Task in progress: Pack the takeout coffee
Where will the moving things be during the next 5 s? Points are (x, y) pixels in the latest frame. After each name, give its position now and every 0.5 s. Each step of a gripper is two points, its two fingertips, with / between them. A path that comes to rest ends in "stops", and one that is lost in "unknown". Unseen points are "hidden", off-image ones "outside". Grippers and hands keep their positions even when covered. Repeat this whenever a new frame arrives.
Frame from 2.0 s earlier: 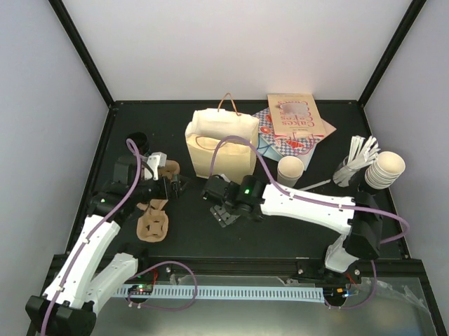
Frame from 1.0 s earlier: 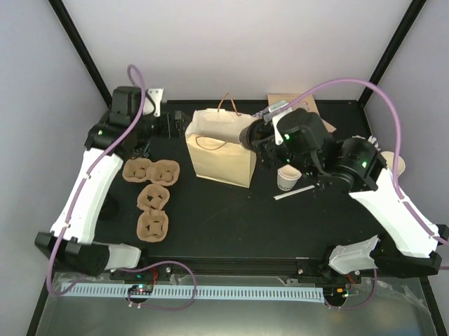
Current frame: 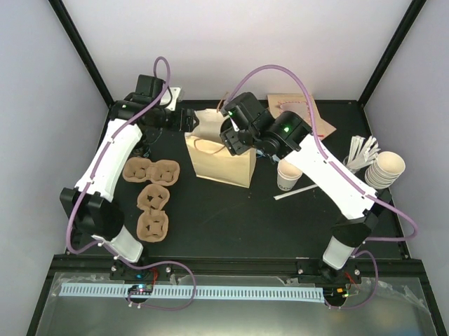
cream paper bag: (221, 147) (217, 154) (215, 160) (215, 163) (215, 164) (216, 167) (221, 174) (225, 178) (225, 179) (226, 180) (227, 183)
black lidded coffee cup: (232, 133) (234, 151) (236, 160) (237, 162) (237, 163) (236, 170) (237, 178) (237, 181) (231, 176) (228, 176) (223, 181)
black lidded coffee cup: hidden (208, 161) (208, 164) (207, 167) (207, 167) (210, 172) (213, 178) (217, 183) stops
robot's left gripper: (176, 121)/(198, 123) (172, 111)/(196, 118) (188, 118)/(204, 134) (208, 132)/(214, 148) (207, 137)/(209, 141) (213, 144)/(213, 144) (213, 150)/(213, 150) (215, 154)/(215, 154) (216, 155)/(216, 155) stops
robot's right gripper: (228, 138)/(248, 125) (228, 161)/(245, 147) (233, 169)/(250, 154) (234, 170)/(250, 155) (233, 171)/(249, 155) (233, 177)/(250, 161) (233, 187)/(249, 171) (234, 191)/(250, 175) (229, 185)/(245, 168) (229, 185)/(245, 168) (224, 193)/(238, 174)

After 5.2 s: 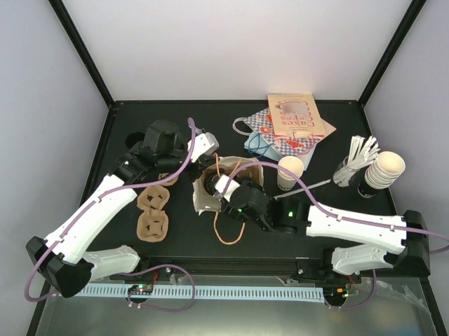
cream paper bag: (228, 185) (228, 190) (227, 193) (226, 197) (226, 199) (227, 199) (228, 202) (229, 205) stops
black lidded coffee cup: (220, 183) (216, 186) (222, 188) (230, 191) (236, 194) (239, 196) (239, 199) (240, 204) (240, 204) (240, 204) hidden
black lidded coffee cup: (213, 183) (212, 187) (211, 189) (210, 192) (210, 194) (211, 195) (213, 198) (214, 201) stops
robot's left gripper: (218, 159)/(218, 159) (218, 170)/(218, 171) (215, 182)/(216, 183) (215, 183)/(215, 183) (215, 182)/(215, 183) (217, 182)/(217, 183) (217, 178)/(220, 189) (185, 134)/(207, 154) (191, 134)/(213, 137) (211, 143)/(226, 142) (218, 153)/(230, 151)
robot's right gripper: (223, 199)/(236, 180) (222, 216)/(230, 194) (230, 219)/(233, 198) (228, 213)/(232, 192) (237, 212)/(243, 191) (239, 213)/(242, 193) (240, 214)/(242, 194) (242, 214)/(243, 194) stops

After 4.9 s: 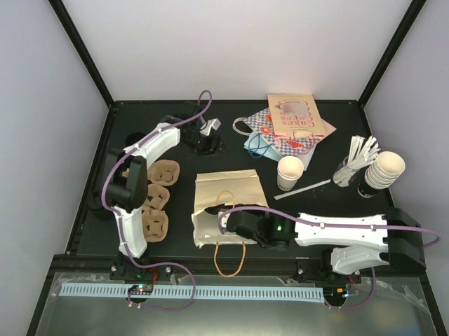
cream paper bag: (229, 208) (231, 209) (232, 209) (233, 209) (233, 209) (234, 209) (232, 213) (230, 218) stops
black lidded coffee cup: (215, 203) (216, 204) (217, 204) (218, 204) hidden hidden hidden (215, 216) stops
robot's left gripper: (217, 154)/(229, 152) (224, 155)/(233, 153) (231, 160)/(238, 158) (235, 164)/(242, 162) (237, 170)/(243, 168) (239, 171)/(244, 169) (238, 175)/(243, 172) (235, 185)/(240, 183) stops

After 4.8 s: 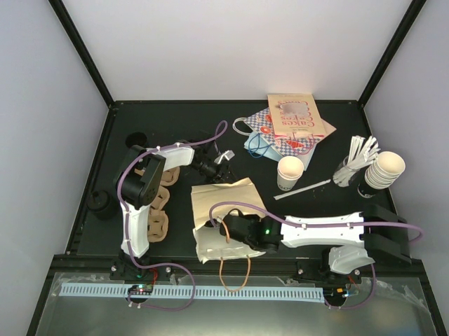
cream paper bag: (229, 220) (229, 220) (229, 220) (229, 220) (230, 220) (231, 222) (233, 224) (233, 220) (231, 213) (229, 201) (229, 198)
robot's left gripper: (234, 186)/(239, 184) (234, 187)/(239, 184) (234, 187)/(239, 185) (234, 187)/(239, 185) (234, 188)/(239, 186) (235, 192)/(240, 190) (232, 187)/(243, 183) (214, 157)/(230, 154) (187, 136)/(208, 138) (170, 149)/(192, 157) (182, 162)/(201, 173)
robot's right gripper: (237, 217)/(242, 198) (244, 218)/(246, 199) (245, 218)/(244, 199) (242, 218)/(241, 199) (244, 227)/(243, 200) (242, 230)/(240, 201) (245, 234)/(242, 204) (245, 234)/(243, 204) (242, 228)/(242, 198) (238, 216)/(241, 187) (233, 210)/(238, 181)

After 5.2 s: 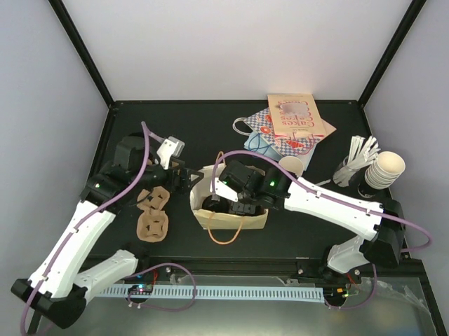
cream paper bag: (229, 198) (229, 197) (229, 196) (229, 195) (229, 195) (230, 194) (230, 193) (231, 192) (234, 182) (232, 171) (230, 169)
black lidded coffee cup: hidden (246, 206) (246, 205) (246, 204) (246, 204) (246, 203) (247, 203) (247, 202) (249, 192) hidden hidden
black lidded coffee cup: (215, 208) (215, 206) (215, 205) (215, 205) (215, 204) (215, 204) (216, 203) (216, 202) (219, 193) hidden hidden
robot's left gripper: (184, 164)/(203, 175) (186, 168)/(204, 176) (189, 168)/(206, 176) (187, 165)/(207, 174) (173, 172)/(196, 178) (187, 183)/(205, 185) (192, 186)/(203, 186) (200, 182)/(200, 182) (203, 172)/(203, 172) (197, 158)/(209, 157) (179, 147)/(202, 146)
robot's right gripper: (233, 209)/(238, 179) (231, 199)/(239, 169) (224, 177)/(239, 146) (230, 157)/(256, 128) (258, 160)/(290, 146) (257, 174)/(281, 169) (259, 178)/(276, 175) (268, 174)/(268, 174) (272, 163)/(272, 163) (266, 152)/(275, 151) (280, 140)/(295, 141)

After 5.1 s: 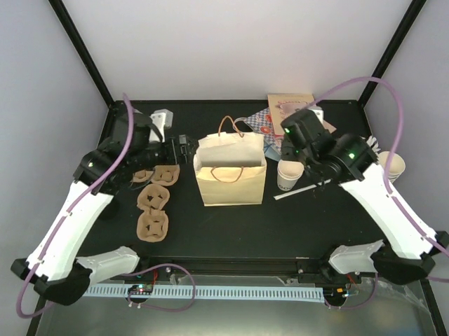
robot's left gripper: (174, 146)/(198, 144) (155, 158)/(180, 156) (155, 168)/(180, 169) (153, 171)/(178, 173) (153, 174)/(178, 177) stops
robot's right gripper: (288, 140)/(302, 141) (315, 172)/(327, 177) (315, 187)/(327, 196) (314, 185)/(332, 204) (314, 187)/(328, 204) (313, 188)/(324, 203) (311, 188)/(319, 199) (308, 188)/(315, 198) (305, 186)/(312, 197) stops

